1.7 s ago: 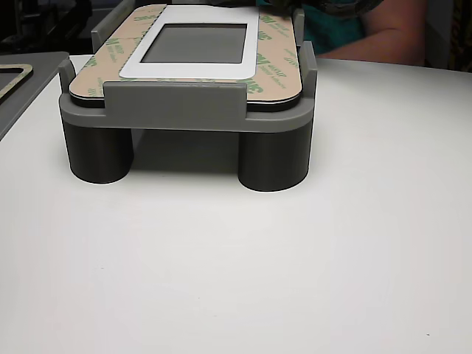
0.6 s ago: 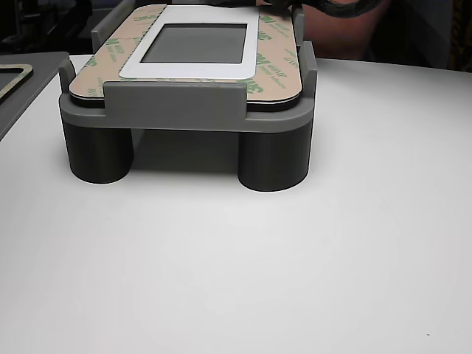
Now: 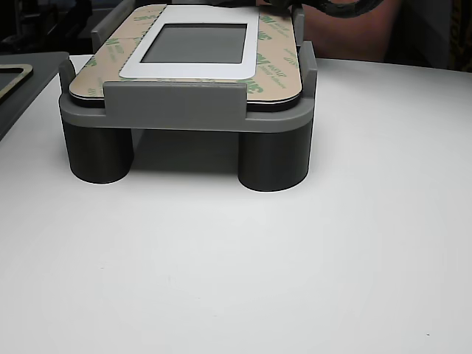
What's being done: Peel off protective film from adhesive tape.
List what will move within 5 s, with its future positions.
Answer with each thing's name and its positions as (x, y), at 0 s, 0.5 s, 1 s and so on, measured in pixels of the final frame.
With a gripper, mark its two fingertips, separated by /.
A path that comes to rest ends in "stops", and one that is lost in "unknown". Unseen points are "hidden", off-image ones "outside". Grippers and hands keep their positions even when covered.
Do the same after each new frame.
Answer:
left gripper: outside outside outside outside outside outside (184, 10)/(192, 5) (184, 13)/(192, 7) (184, 18)/(192, 10) stops

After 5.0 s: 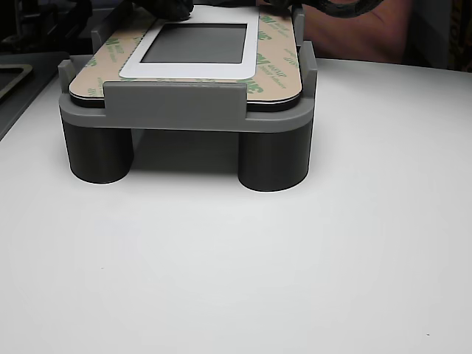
left gripper: (184, 20)/(192, 11) (182, 19)/(189, 10) (180, 18)/(187, 10) (179, 16)/(186, 9) (179, 15)/(185, 8) (178, 14)/(184, 7) (178, 12)/(184, 6) stops

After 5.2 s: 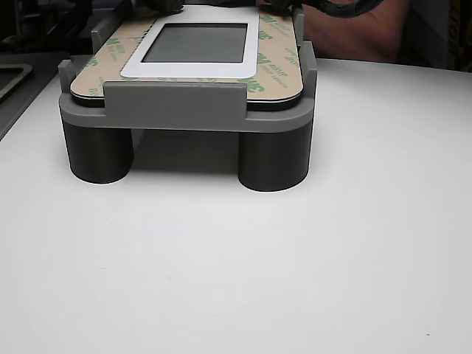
left gripper: (176, 12)/(182, 7) (170, 8)/(177, 3) (165, 5)/(171, 2) (159, 5)/(166, 2) (161, 8)/(169, 4) (168, 11)/(176, 6) (176, 15)/(183, 8) outside outside outside outside

